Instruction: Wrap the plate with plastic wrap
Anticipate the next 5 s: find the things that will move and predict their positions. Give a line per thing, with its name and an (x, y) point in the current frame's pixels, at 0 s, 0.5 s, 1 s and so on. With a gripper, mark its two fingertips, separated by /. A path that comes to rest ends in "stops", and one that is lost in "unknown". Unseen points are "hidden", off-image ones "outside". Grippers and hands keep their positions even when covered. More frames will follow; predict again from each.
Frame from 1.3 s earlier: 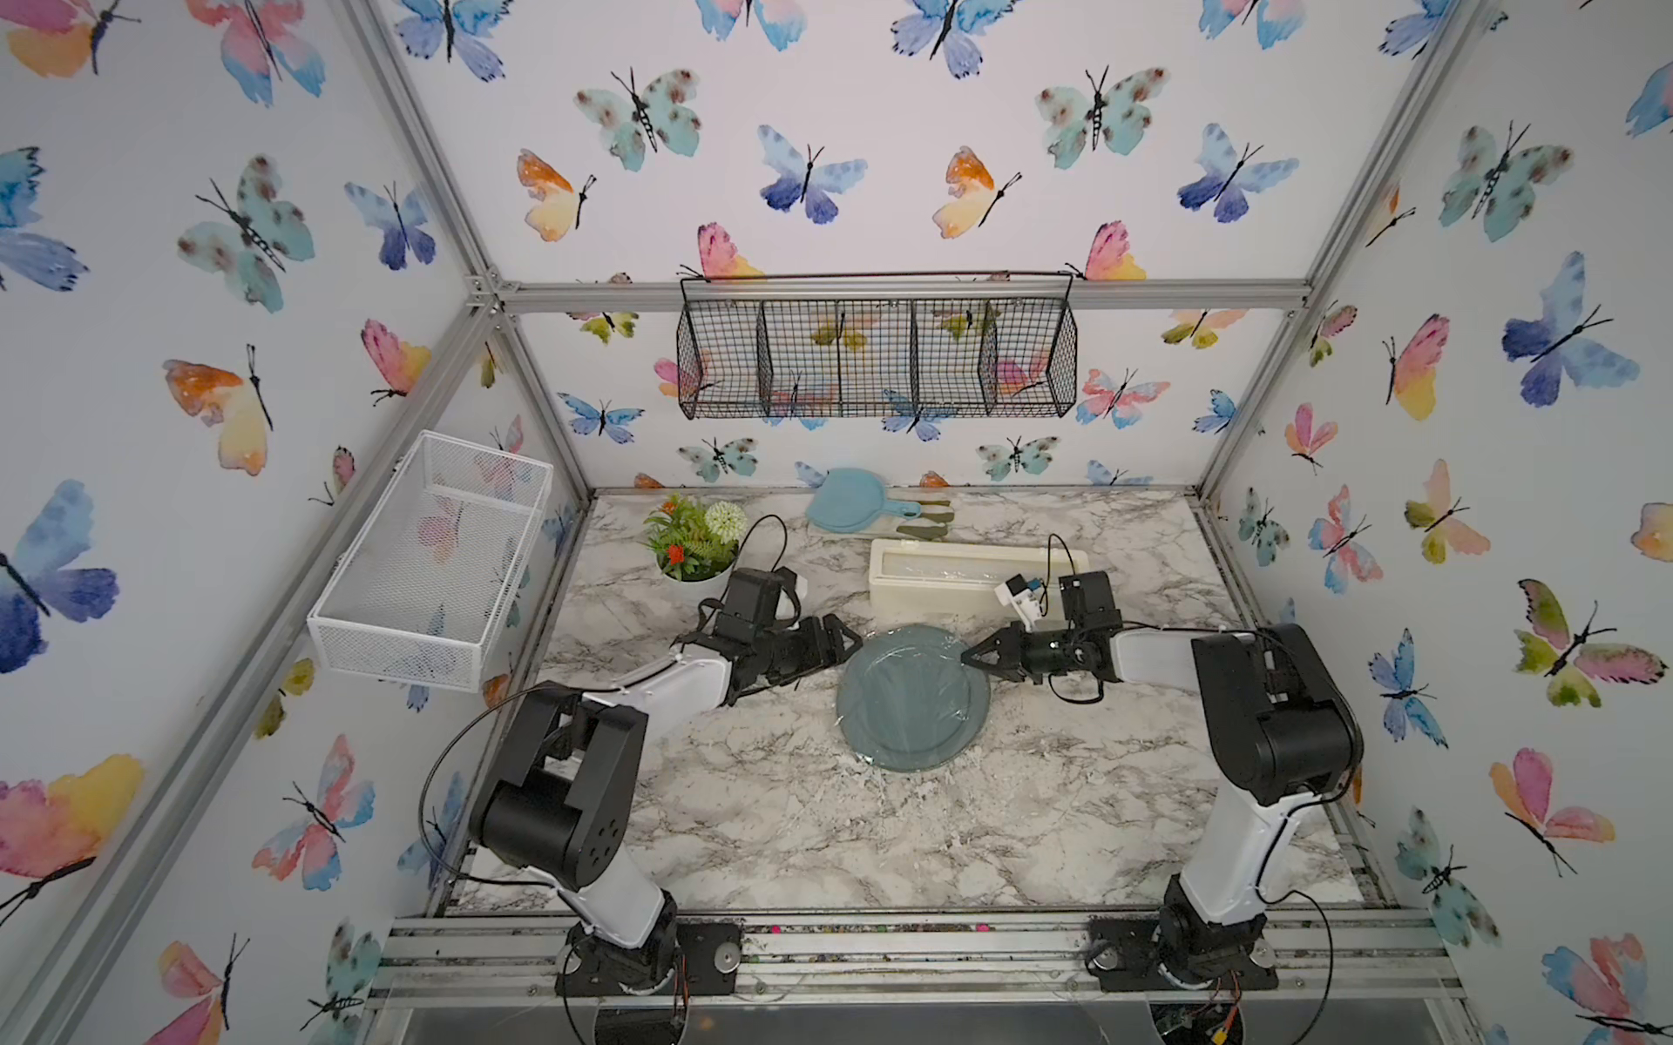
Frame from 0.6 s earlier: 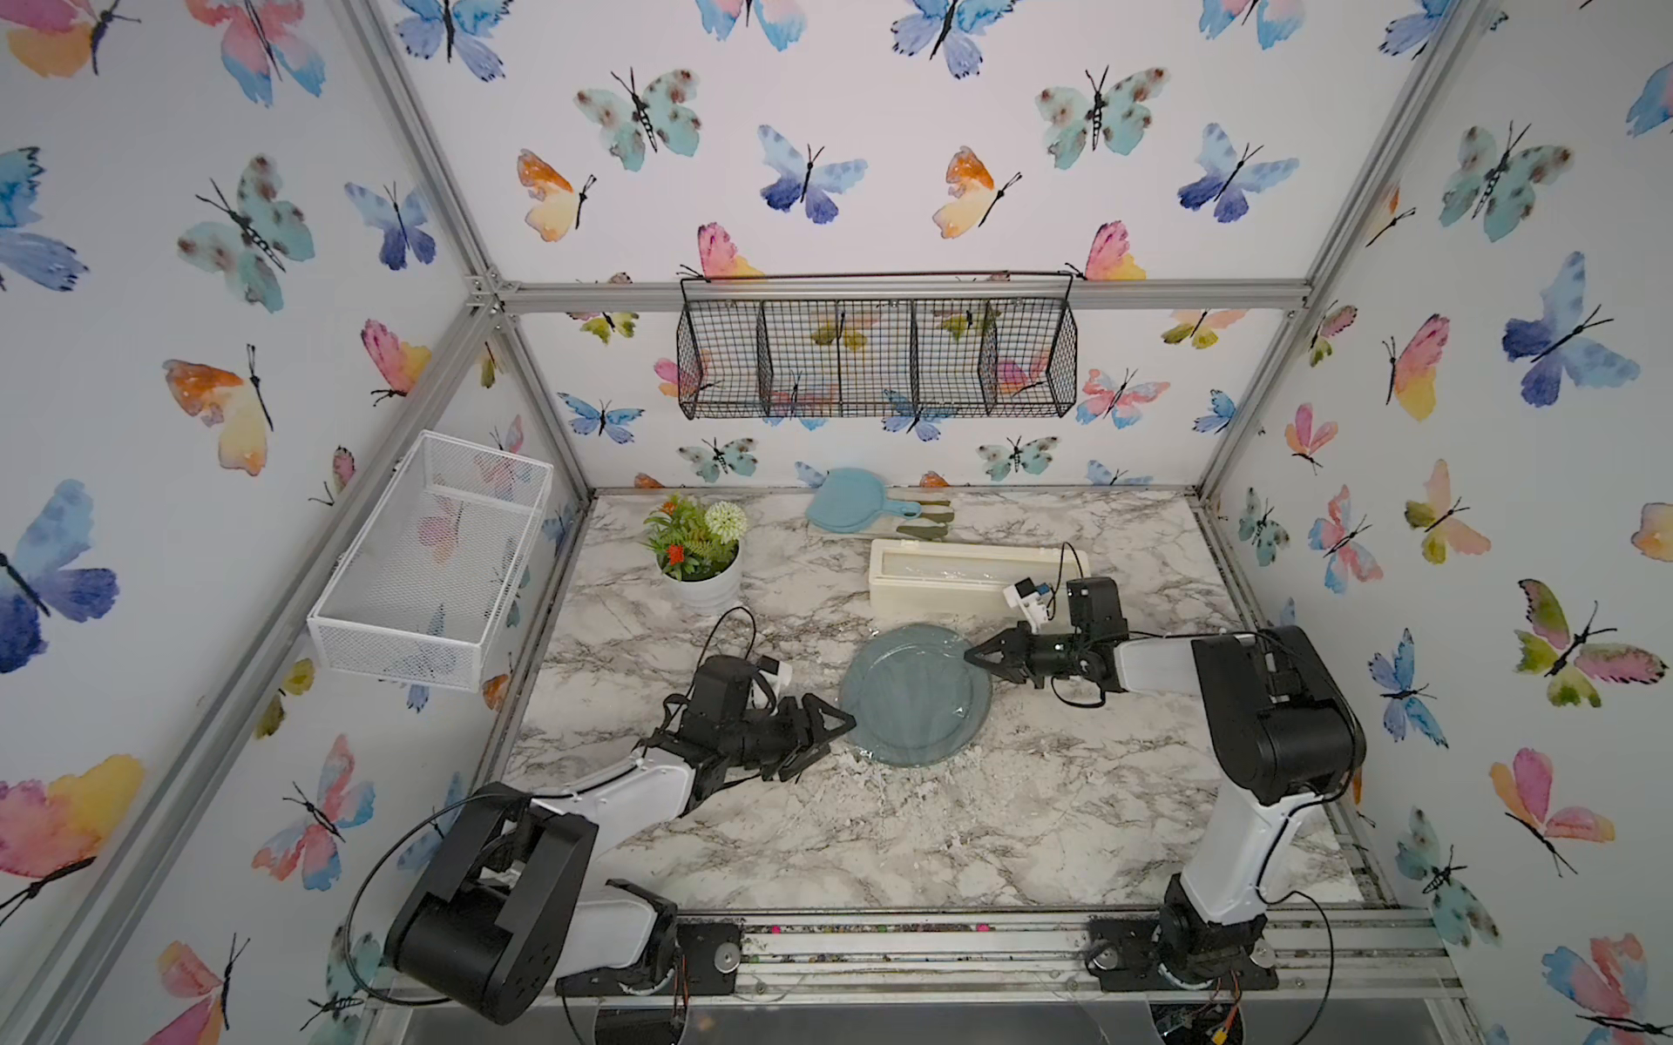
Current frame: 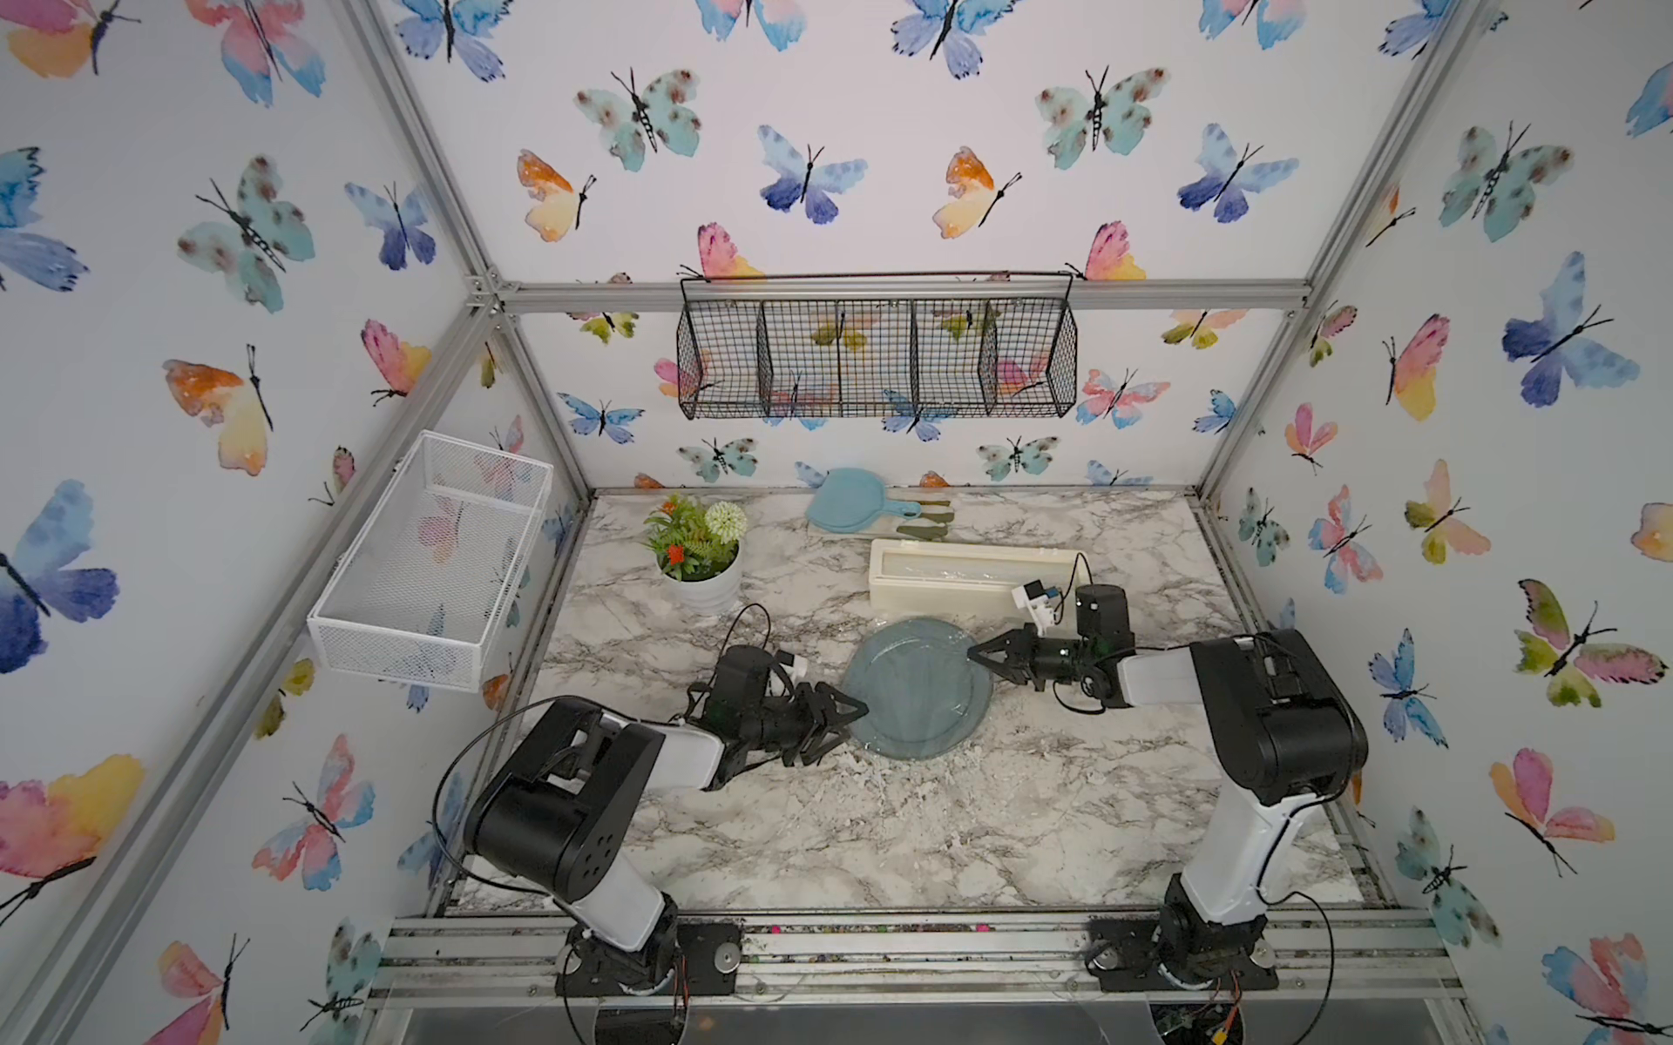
left gripper: (847, 737)/(870, 708) (855, 729)/(873, 703) (865, 705)/(870, 698) (847, 715)/(870, 691) (868, 643)/(886, 622) (888, 637)/(900, 625) (902, 631)/(910, 626) (902, 628)/(910, 623) (895, 642)/(901, 635) (891, 654)/(898, 644) (841, 643)/(856, 623)

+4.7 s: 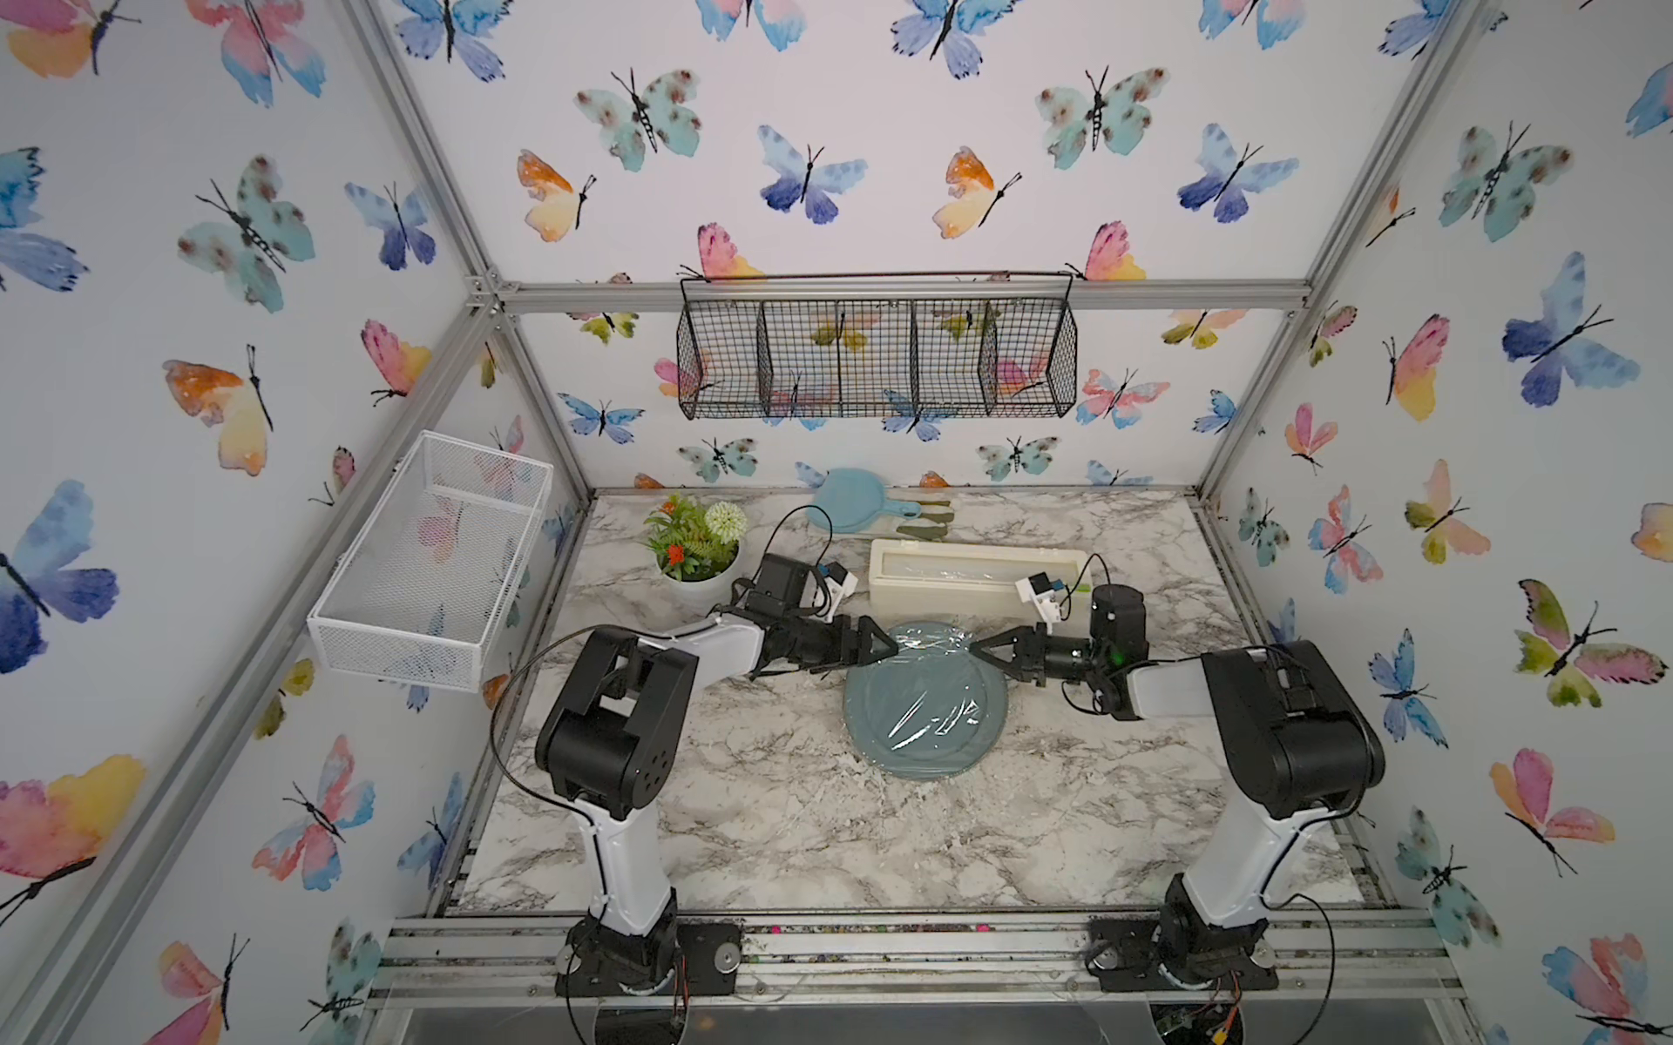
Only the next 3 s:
left gripper: (891, 656)/(899, 645) (829, 643)/(844, 621) (814, 655)/(828, 626) (790, 666)/(797, 625) (749, 722)/(753, 672) (699, 700)/(683, 640) (711, 698)/(702, 633)
right gripper: (970, 653)/(970, 645) (963, 678)/(964, 670) (977, 675)/(977, 663) (1028, 645)/(1018, 615) (1082, 692)/(1085, 645) (1079, 692)/(1090, 635) (1075, 688)/(1086, 630)

